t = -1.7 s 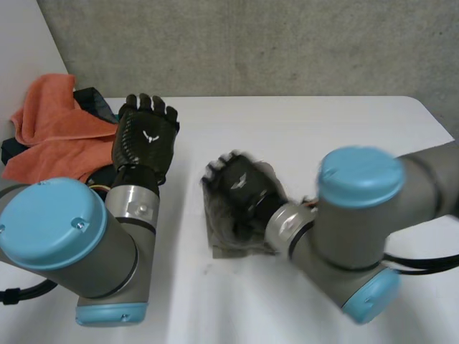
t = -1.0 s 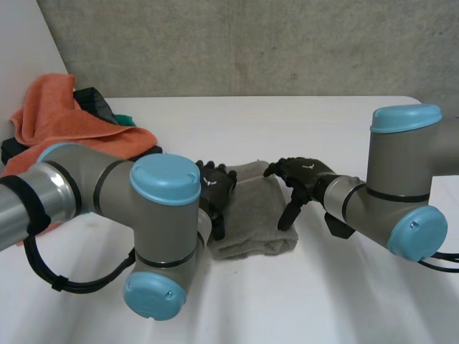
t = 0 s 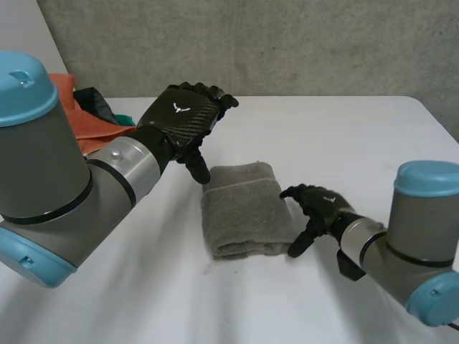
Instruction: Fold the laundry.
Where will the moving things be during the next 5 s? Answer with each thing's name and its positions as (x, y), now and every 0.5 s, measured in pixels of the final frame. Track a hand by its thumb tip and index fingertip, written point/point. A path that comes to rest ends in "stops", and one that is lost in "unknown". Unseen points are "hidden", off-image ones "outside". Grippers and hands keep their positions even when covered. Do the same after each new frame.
grey towel: (247, 211) (296, 178) (346, 145) (419, 145) (428, 149) stops
orange towel: (70, 153) (70, 153) (70, 153) (70, 153) (70, 153) (70, 153) (70, 153) (77, 147) (133, 173) (201, 208) (228, 222)
left robot hand: (204, 180)/(236, 103) (203, 184)/(236, 109) (203, 188)/(235, 115) (205, 198)/(238, 127) (205, 200)/(237, 129) (154, 157)/(184, 91) (66, 138)/(85, 85) (77, 148)/(90, 117) (151, 167)/(170, 121) (238, 194)/(265, 124) (204, 185)/(230, 118)
right robot hand: (293, 253)/(281, 196) (328, 201)/(324, 158) (363, 148)/(366, 120) (436, 161)/(445, 134) (449, 167)/(458, 143) outside (324, 166)/(291, 105) (315, 206)/(282, 147) (335, 195)/(308, 134) (354, 180)/(334, 116) (335, 216)/(315, 155)

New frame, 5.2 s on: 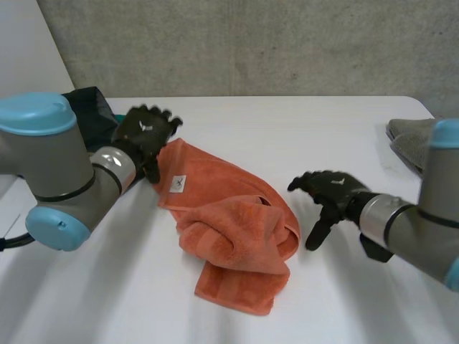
orange towel: (228, 222) (228, 222) (230, 213) (232, 204) (233, 197) (236, 176) (246, 95) (240, 173) (221, 175) (199, 190) (191, 180)
left robot hand: (154, 180)/(180, 123) (164, 212)/(188, 172) (182, 209)/(203, 165) (199, 207)/(218, 158) (216, 205)/(232, 154) (177, 156)/(180, 140) outside (165, 163)/(185, 121) (144, 159)/(170, 101) (128, 154)/(159, 83) (113, 135)/(144, 61)
right robot hand: (311, 247)/(290, 188) (288, 232)/(276, 201) (286, 195)/(275, 168) (284, 158)/(274, 135) (280, 133)/(270, 111) (285, 148)/(277, 133) outside (298, 222)/(271, 165) (328, 156)/(304, 107) (289, 198)/(258, 163) (304, 194)/(283, 164)

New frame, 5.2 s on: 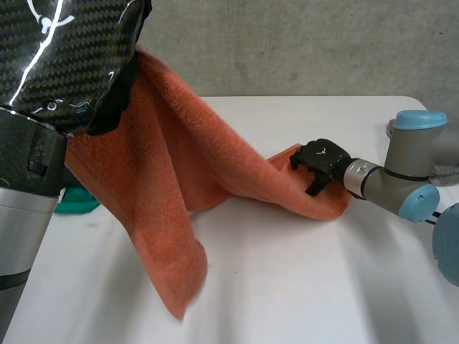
orange towel: (188, 176) (204, 156) (255, 133) (257, 153) (259, 174) (260, 182) (262, 185) (269, 193) (278, 201) (280, 204) (281, 205)
left robot hand: (108, 128)/(138, 52) (118, 80)/(135, 32) (147, 97)/(159, 66) (148, 140)/(161, 110) (149, 183)/(163, 154) (140, 219)/(155, 192) (124, 229)/(138, 198) (126, 241)/(146, 192) (159, 265)/(178, 211) (163, 259)/(180, 212) (158, 246)/(175, 208)
right robot hand: (311, 193)/(293, 164) (349, 109)/(339, 85) (399, 127)/(393, 100) (390, 161)/(377, 132) (381, 194)/(362, 163) (396, 202)/(380, 173) (421, 200)/(410, 181) (445, 206)/(428, 186) (453, 200)/(440, 180) (448, 201)/(438, 184) (443, 206)/(434, 191)

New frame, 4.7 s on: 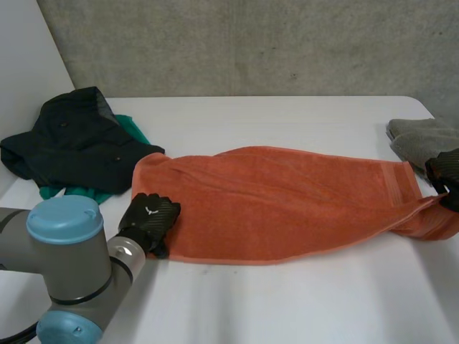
orange towel: (280, 205) (281, 206) (281, 206) (285, 205) (282, 201) (279, 218) (268, 83) (256, 129) (264, 193) (270, 209) (261, 199)
left robot hand: (163, 255)/(177, 211) (155, 239)/(173, 205) (145, 258)/(167, 208) (151, 232)/(168, 201) (122, 235)/(142, 199) (104, 258)/(132, 220) outside (129, 216)/(144, 186) (120, 227)/(138, 196) (126, 212)/(143, 185) (147, 180)/(161, 153)
right robot hand: (445, 203)/(436, 188) (441, 208)/(433, 193) (438, 211)/(431, 196) (439, 214)/(431, 199) (441, 217)/(432, 200) (449, 241)/(434, 222) outside (391, 196)/(377, 174) (412, 212)/(395, 190) (418, 207)/(398, 177) (403, 188)/(385, 141)

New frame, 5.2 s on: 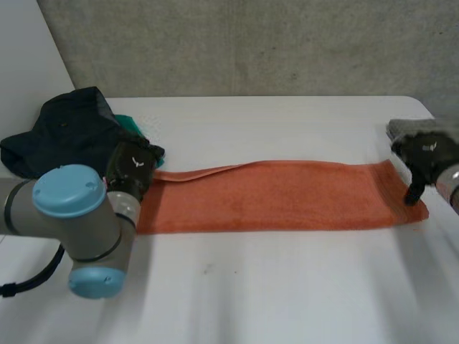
orange towel: (261, 199) (260, 197) (258, 197) (256, 200) (253, 204) (252, 206) (252, 206) (252, 206) (266, 210) (270, 214) (246, 215)
left robot hand: (146, 188)/(161, 153) (128, 162)/(139, 127) (124, 171)/(135, 128) (121, 176)/(133, 127) (119, 179)/(131, 124) (135, 183)/(151, 118) (220, 219)/(243, 153) (231, 223)/(254, 164) (195, 219)/(212, 159) (163, 215)/(175, 151) (183, 210)/(195, 141)
right robot hand: (410, 201)/(394, 148) (402, 224)/(384, 174) (399, 224)/(386, 186) (333, 225)/(312, 191) (250, 227)/(218, 196) (240, 199)/(197, 151) (311, 239)/(289, 181) (311, 244)/(290, 191) (336, 231)/(316, 193) (321, 227)/(298, 201) (242, 234)/(215, 193)

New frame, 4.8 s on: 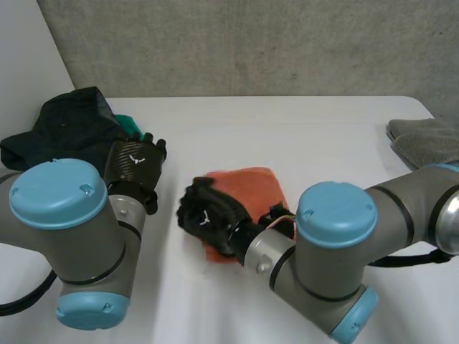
orange towel: (245, 214) (247, 216) (247, 216) (241, 211) (236, 206) (251, 183) (354, 104) (421, 120) (433, 133) (435, 136) (435, 136)
left robot hand: (152, 211)/(162, 143) (229, 209)/(244, 138) (199, 223)/(219, 159) (201, 209)/(226, 141) (204, 195)/(233, 123) (204, 186)/(235, 111) (204, 187)/(234, 112) (204, 190)/(234, 116) (210, 192)/(242, 116) (220, 195)/(256, 116) (169, 166)/(207, 96)
right robot hand: (215, 247)/(183, 219) (281, 214)/(263, 156) (283, 216)/(257, 158) (271, 220)/(247, 170) (258, 225)/(237, 182) (268, 204)/(250, 167) (376, 117)/(358, 80) (442, 136)/(438, 99) outside outside outside

